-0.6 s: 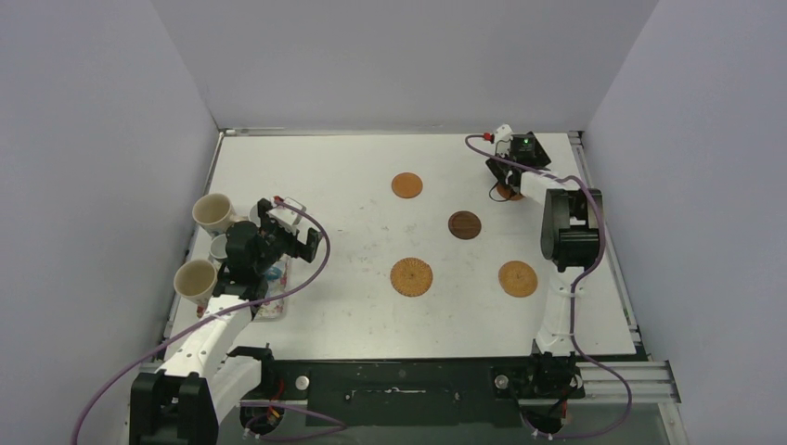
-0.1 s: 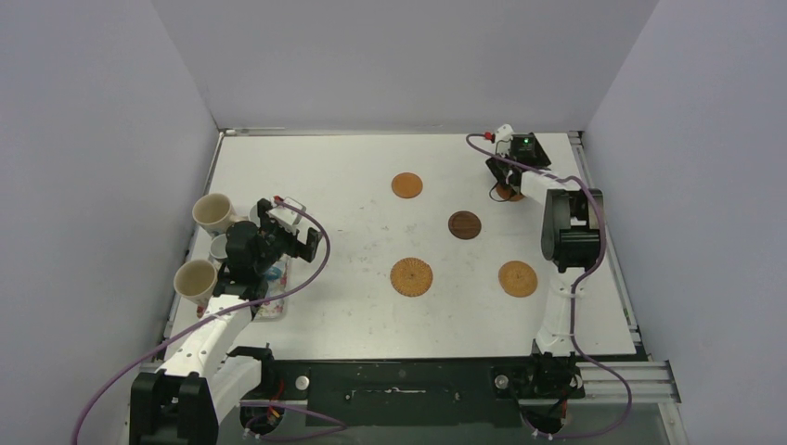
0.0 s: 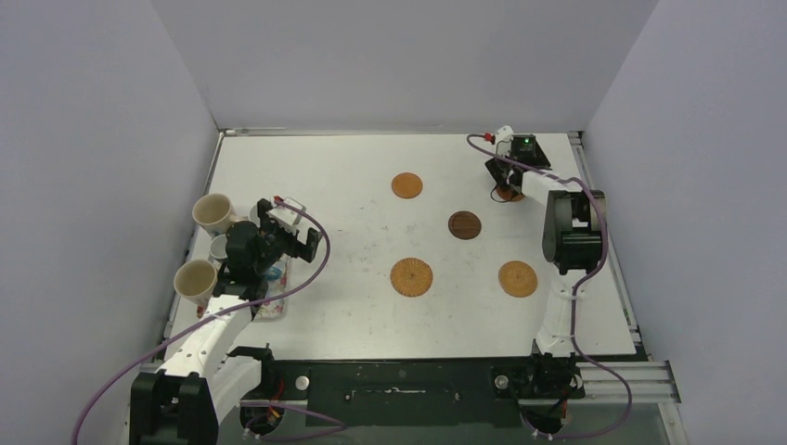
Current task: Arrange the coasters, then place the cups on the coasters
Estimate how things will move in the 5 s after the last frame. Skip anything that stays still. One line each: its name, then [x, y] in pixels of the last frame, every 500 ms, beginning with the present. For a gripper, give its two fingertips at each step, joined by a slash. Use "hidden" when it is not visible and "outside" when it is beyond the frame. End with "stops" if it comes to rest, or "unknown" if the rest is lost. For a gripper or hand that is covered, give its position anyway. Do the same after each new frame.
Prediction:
robot's right gripper: [508, 180]/[536, 163] [520, 175]/[554, 157] [511, 202]/[541, 185] [504, 208]/[532, 191] [518, 243]/[545, 217] [518, 276]/[542, 248] [512, 274]/[536, 246] [515, 279]/[537, 251] [517, 280]/[539, 251] [511, 219]/[543, 195] [481, 228]/[509, 206]

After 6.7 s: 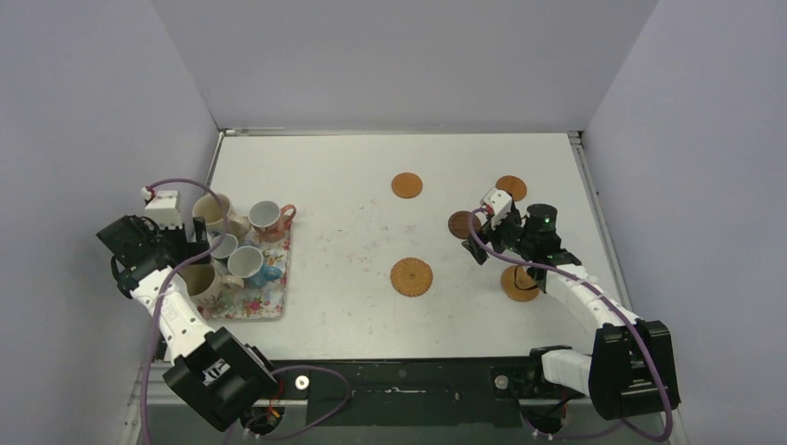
floral tray: [245, 270] [245, 270] [245, 270] [245, 270] [245, 270] [245, 270] [245, 270] [245, 269] [250, 257] [264, 242] [271, 234]
blue mug: [252, 267] [252, 267] [252, 267] [252, 267] [252, 267] [252, 267] [252, 267] [253, 265] [261, 252] [275, 238] [280, 230]
pink mug: [269, 221] [269, 221] [269, 221] [269, 221] [269, 221] [268, 220] [267, 219] [266, 218] [266, 205] [286, 193] [294, 187]
large cream mug: [216, 215] [216, 215] hidden [216, 215] [216, 215] [216, 215] [216, 215] [215, 214] [215, 206] [239, 189] [248, 180]
small white-lined cup: [225, 248] [225, 248] hidden [225, 248] [225, 248] hidden hidden hidden hidden [253, 215] [254, 212]
robot's left gripper: [166, 245]/[207, 244] [179, 234]/[216, 233] [221, 196]/[256, 206] [302, 218]/[322, 229] [288, 229]/[309, 235] [278, 242]/[296, 245] [284, 249]/[291, 251] [288, 249]/[290, 249] [289, 235]/[292, 236] [310, 221]/[311, 222] [314, 216]/[315, 217]
robot's right gripper: [463, 242]/[486, 216] [459, 245]/[481, 218] [452, 249]/[473, 221] [453, 256]/[473, 229] stops

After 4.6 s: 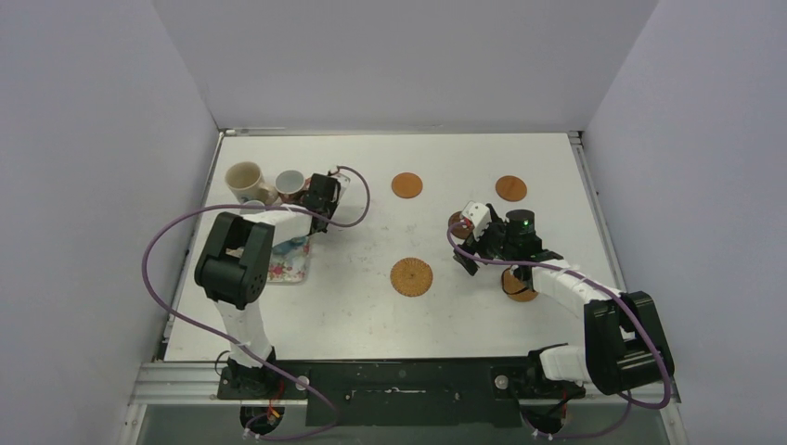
robot's left gripper: [313, 220]/[315, 221] [314, 213]/[315, 214] [310, 208]/[321, 214] [303, 189]/[329, 202] [282, 164]/[321, 179] [247, 180]/[286, 189] [280, 191]/[312, 209] [307, 215]/[327, 244] [299, 213]/[309, 248] [303, 226]/[303, 248] [303, 232]/[302, 245]

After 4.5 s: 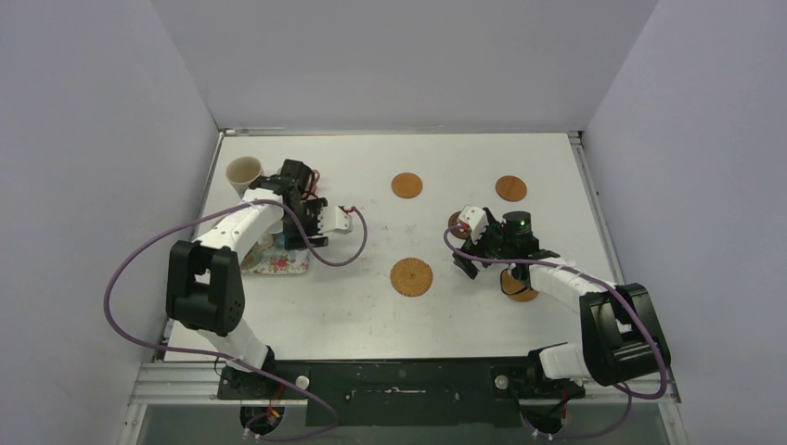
blue mug: [282, 226] [282, 226] [282, 226] [288, 225] [297, 217] [322, 216] [341, 216] [346, 215] stops
robot's left gripper: [304, 227]/[303, 249] [303, 232]/[302, 245] [305, 232]/[305, 236] [316, 224]/[316, 229] [323, 215]/[322, 220] [346, 214]/[345, 219] [368, 221]/[367, 225] [369, 220]/[367, 225] [369, 221]/[367, 226] [370, 220]/[365, 228] [378, 214]/[362, 241]

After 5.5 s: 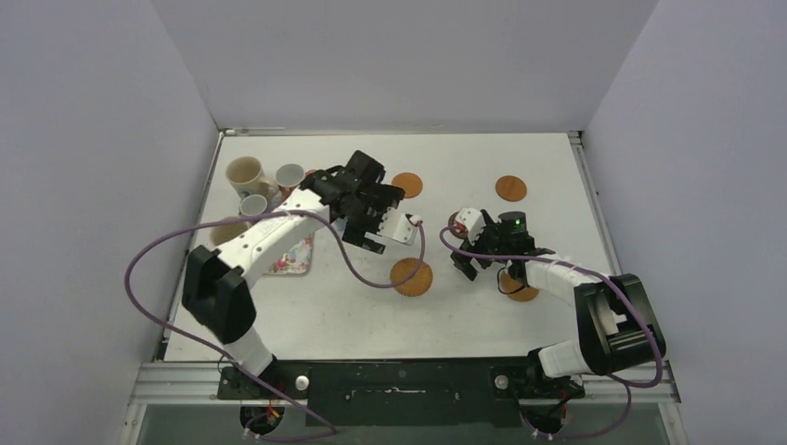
blue mug: [347, 211] [347, 211] [347, 211] [347, 211] [347, 211] [346, 211] [345, 211] [349, 207] [370, 193] [398, 168] [472, 131]
robot's left gripper: [381, 203]/[368, 238] [248, 177]/[284, 197] [230, 211]/[269, 218] [222, 215]/[263, 219] [219, 214]/[261, 217] [219, 214]/[261, 217] [220, 214]/[261, 218] [220, 215]/[261, 218] [220, 214]/[262, 217] [222, 214]/[263, 218] [237, 217]/[276, 225]
robot's right gripper: [454, 263]/[472, 236] [431, 227]/[449, 196] [357, 223]/[370, 192] [350, 238]/[363, 209] [349, 230]/[361, 205] [350, 232]/[361, 212] [354, 222]/[357, 217] [361, 218]/[363, 214] [383, 205]/[386, 201] [404, 177]/[407, 174] [478, 144]/[483, 142]

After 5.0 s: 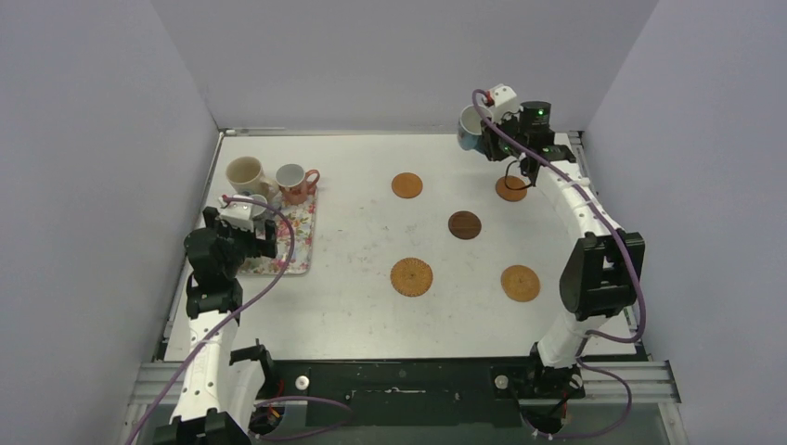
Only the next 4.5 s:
blue mug: [473, 130] [502, 144] [513, 158] [521, 171] stops
robot's right gripper: [480, 144]/[484, 142] [509, 165]/[514, 163] [529, 172]/[533, 171] [524, 183]/[528, 182] stops

